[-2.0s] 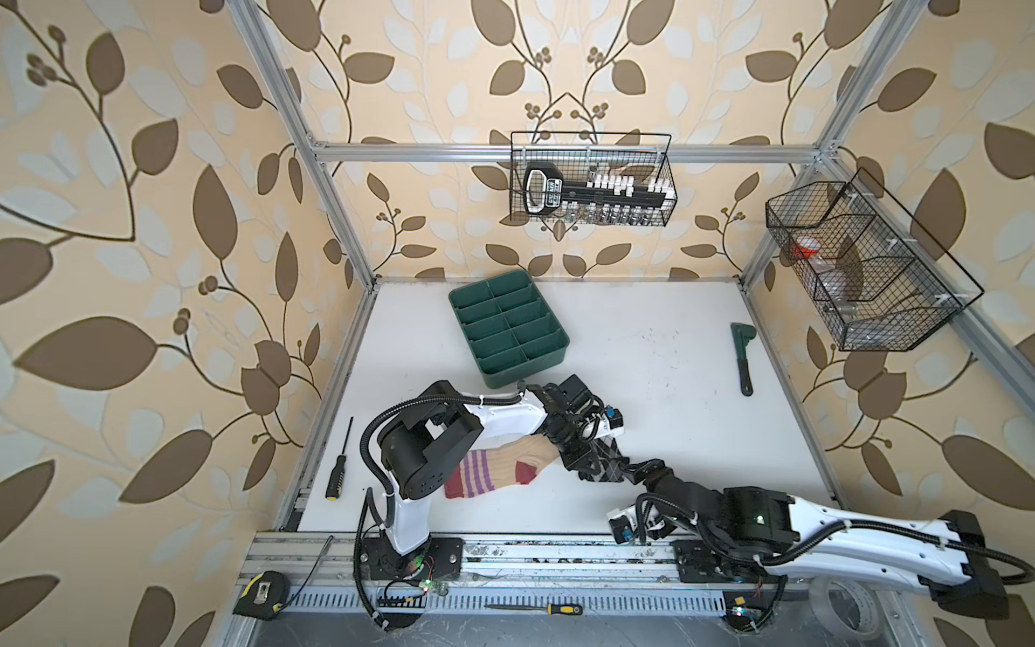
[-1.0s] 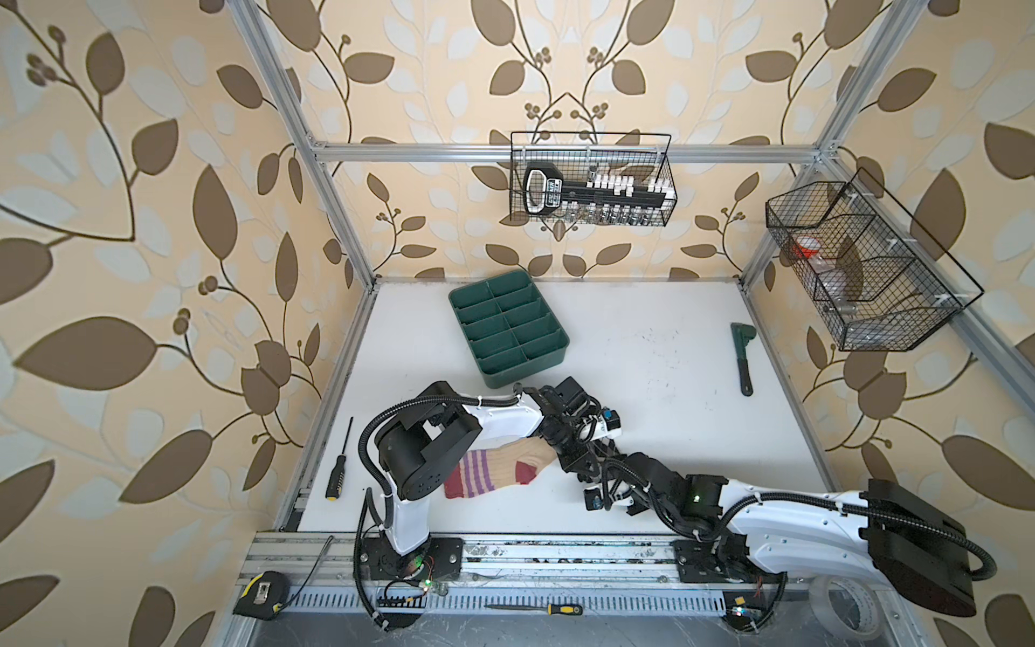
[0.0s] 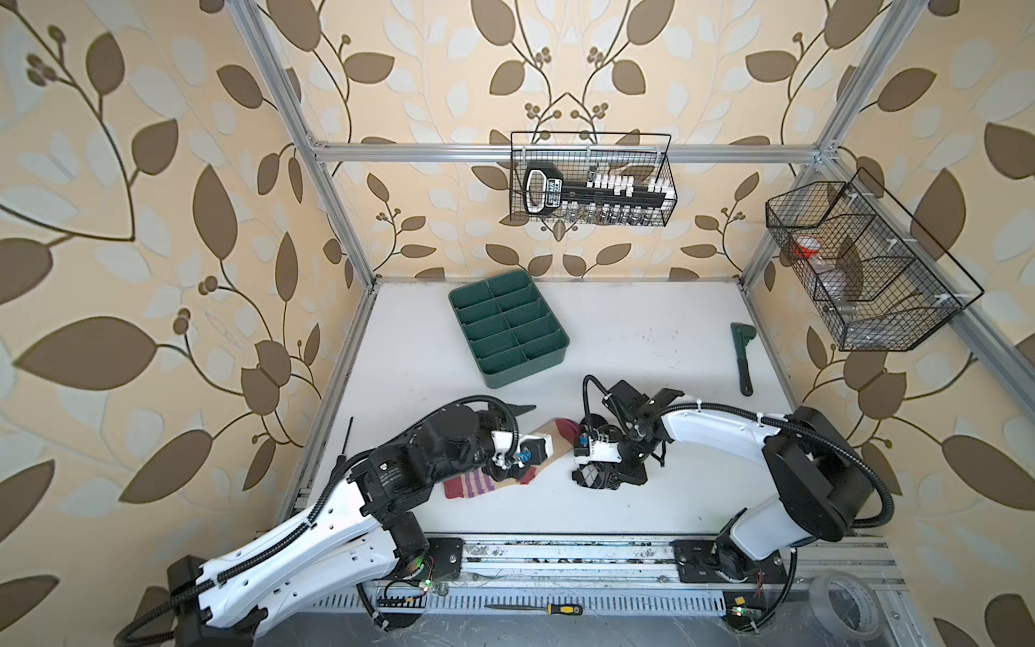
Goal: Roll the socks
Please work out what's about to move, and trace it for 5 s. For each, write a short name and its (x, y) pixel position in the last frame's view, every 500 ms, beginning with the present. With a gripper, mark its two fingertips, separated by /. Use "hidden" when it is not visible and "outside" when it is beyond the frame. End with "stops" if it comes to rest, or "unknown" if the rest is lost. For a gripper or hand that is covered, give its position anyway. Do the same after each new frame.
robot's left gripper: (535, 410)/(539, 451) (571, 456)/(560, 490) (582, 463)/(576, 494) (591, 464)/(590, 482) (594, 470)/(594, 477) (597, 474)/(596, 481) stops
robot's right gripper: (607, 485)/(607, 481) (608, 482)/(608, 479) (607, 482)/(607, 479) (607, 482)/(607, 479) (607, 493)/(610, 463) (640, 422)/(663, 384) (694, 378)/(749, 357) (664, 433)/(695, 390) (635, 500)/(622, 464) (624, 486)/(618, 456) (616, 479)/(612, 462)

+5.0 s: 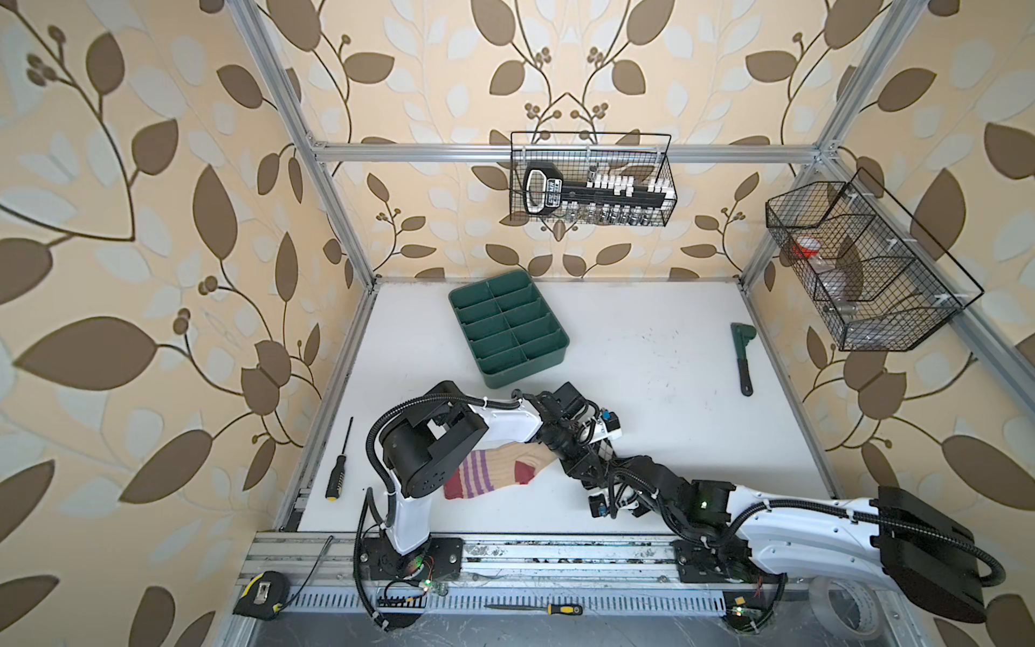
dark argyle sock: (593, 466) (590, 463) (581, 472) (573, 475) (572, 478) (574, 483) (577, 485) (582, 485) (600, 479) (613, 487) (606, 474)
robot's left gripper: (600, 478)/(603, 483) (580, 456)/(592, 475) (504, 362)/(534, 394) (538, 431)/(543, 472) (575, 497)/(566, 532) (576, 490)/(570, 518) (576, 478)/(574, 494) (576, 486)/(575, 491) (587, 498)/(588, 504) (596, 495)/(598, 500) (595, 491)/(597, 494)
robot's right gripper: (616, 479)/(612, 462) (613, 478)/(612, 472) (606, 497)/(604, 491) (597, 492)/(596, 486) (594, 493)/(594, 487) (594, 498)/(594, 492) (598, 500)/(598, 495) (599, 500)/(599, 493) (615, 476)/(624, 430) (662, 411)/(698, 374) (656, 469)/(656, 423)

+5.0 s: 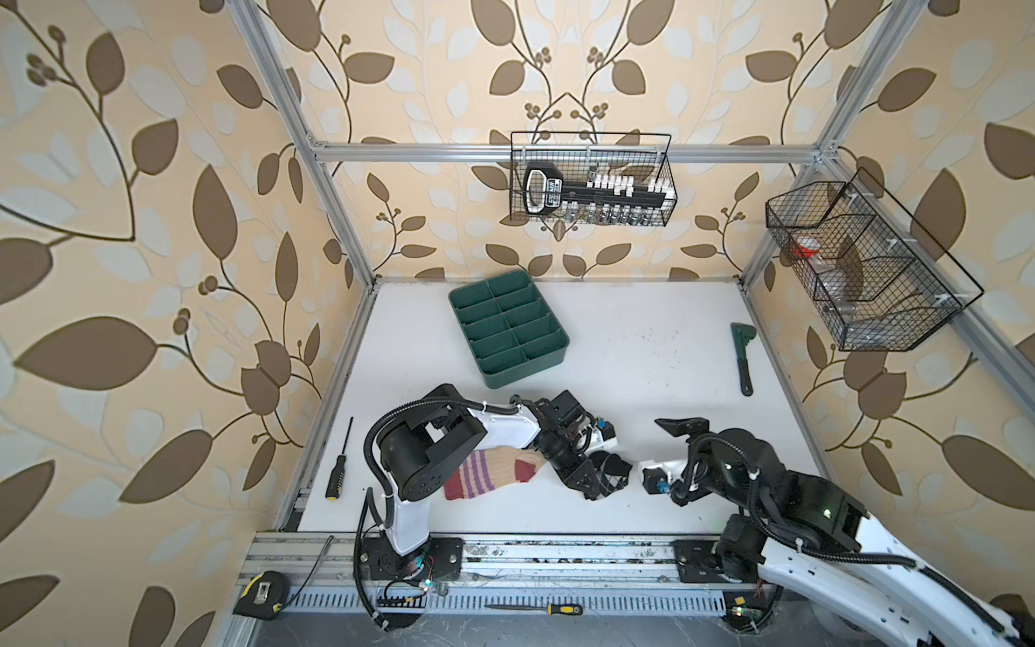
robot's left gripper: (595, 491)/(597, 494) (593, 492)/(595, 494) (590, 490)/(593, 493) (564, 422)/(578, 444) (519, 394)/(530, 435) (547, 460)/(535, 493) (564, 463)/(555, 494) (574, 448)/(571, 476) (575, 459)/(575, 464) (579, 462)/(579, 468) (600, 479)/(600, 485)
robot's right gripper: (656, 469)/(656, 423) (619, 504)/(604, 471) (604, 489)/(599, 476) (598, 491)/(597, 488) (587, 486)/(587, 483) (583, 478)/(583, 477) (585, 471)/(585, 470) (585, 469)/(585, 468) (585, 467)/(586, 467) (585, 460)/(593, 439) (655, 366)/(694, 343)

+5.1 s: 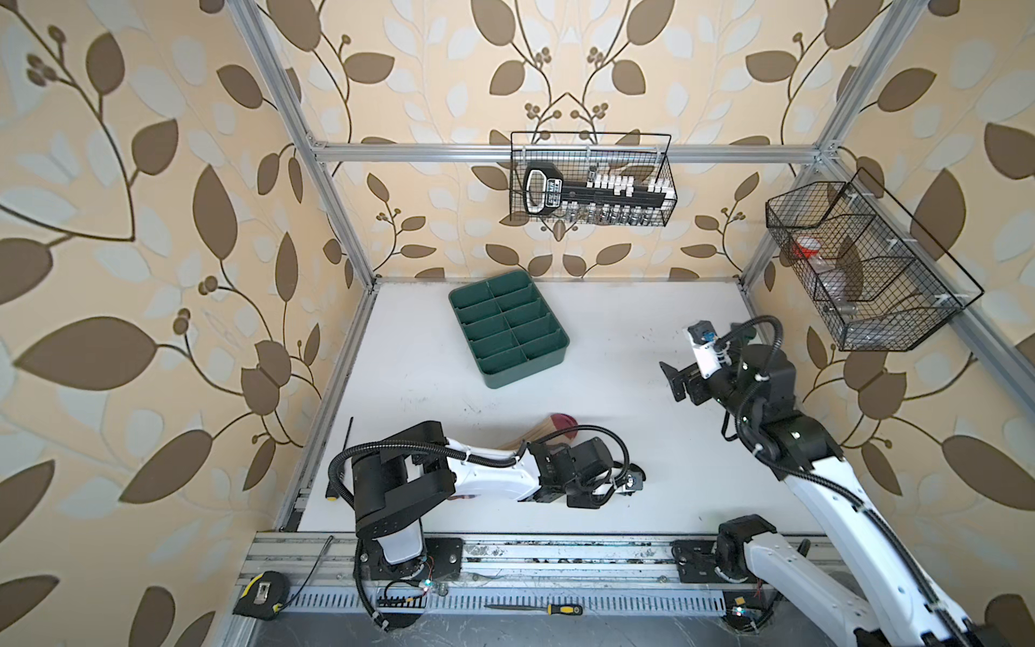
dark argyle sock: (624, 479) (623, 469) (623, 471) (621, 473) (616, 475) (619, 471) (600, 415) (583, 373) (577, 365) (579, 366) (593, 364)
green compartment tray: (508, 328) (508, 328) (508, 328) (508, 328) (508, 328) (508, 328) (508, 328) (508, 328) (508, 328) (513, 330) (551, 340)
robot's left gripper: (602, 479)/(602, 485) (610, 477)/(611, 482) (612, 484)/(614, 487) (611, 485)/(613, 489) (606, 485)/(609, 492) (559, 392)/(580, 415) (466, 357)/(507, 350) (458, 371)/(484, 352) (466, 356)/(484, 345) (470, 354)/(475, 352) (511, 357)/(514, 357)
robot's right gripper: (663, 363)/(705, 340) (651, 422)/(678, 378) (641, 504)/(625, 464) (630, 488)/(622, 462) (623, 484)/(619, 471) (629, 479)/(627, 465) (602, 421)/(603, 409) (580, 368)/(583, 357) (578, 371)/(580, 360) (578, 373)/(580, 362) (595, 369)/(598, 358)

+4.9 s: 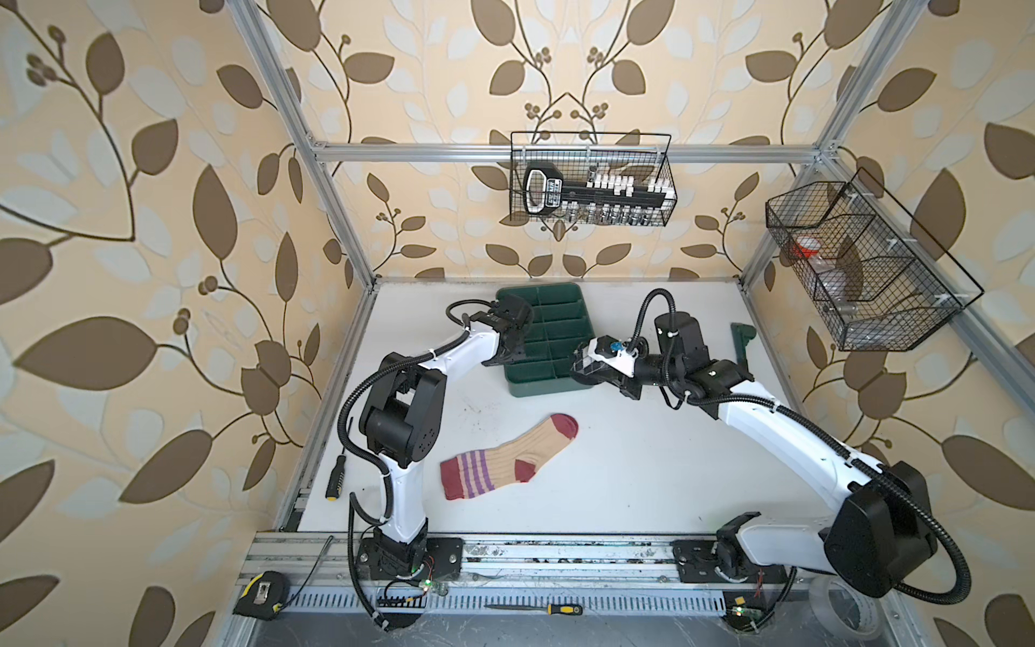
dark argyle sock: (590, 366) (611, 356) (606, 364) (605, 369) stops
green compartment tray: (547, 338) (582, 351) stops
robot's left gripper: (504, 355)/(507, 355) (533, 360)/(538, 361) (513, 333)/(551, 333) (503, 339)/(542, 338) (499, 344)/(539, 344) (498, 345)/(538, 344) (497, 344)/(538, 344) (495, 344)/(537, 342) (488, 355)/(527, 349) (492, 382)/(529, 385) (496, 386)/(532, 396)
robot's right gripper: (590, 372)/(593, 361) (615, 362)/(617, 351) (617, 363)/(618, 353) (606, 374)/(606, 365) (605, 385)/(605, 377) (604, 386)/(603, 371) (605, 387)/(603, 366) (607, 383)/(604, 357) (660, 303)/(685, 286) (670, 357)/(686, 361) (631, 384)/(643, 388)

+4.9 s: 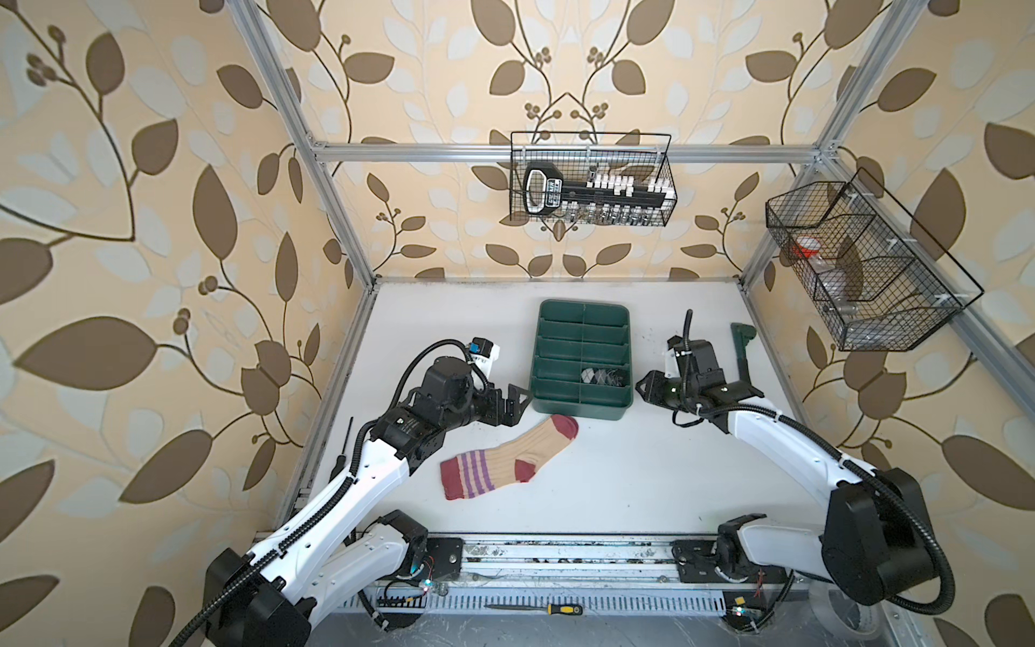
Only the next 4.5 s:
dark argyle sock: (603, 377) (603, 377) (619, 369) (641, 369) (662, 369) (679, 369) (679, 369) (682, 368) (694, 362) (694, 362)
beige and red striped sock: (509, 459) (509, 459) (509, 459) (509, 459) (509, 459) (509, 459) (512, 455) (523, 438) (532, 425) (532, 425)
green compartment tray: (582, 357) (582, 357) (598, 351) (620, 349) (641, 348) (658, 346) (658, 346) (661, 346) (673, 343) (673, 343)
robot's left gripper: (495, 386)/(531, 395) (495, 387)/(531, 398) (494, 387)/(531, 398) (492, 390)/(530, 401) (459, 364)/(504, 370) (455, 373)/(499, 382) (455, 376)/(499, 386) (454, 380)/(498, 391) (417, 375)/(466, 370) (397, 377)/(447, 368)
robot's right gripper: (637, 386)/(649, 390) (628, 380)/(634, 381) (650, 368)/(651, 368) (694, 362)/(715, 367) (616, 361)/(651, 358) (577, 429)/(603, 430) (560, 431)/(569, 431) (570, 381)/(583, 380) (538, 411)/(561, 381) (513, 492)/(514, 463)

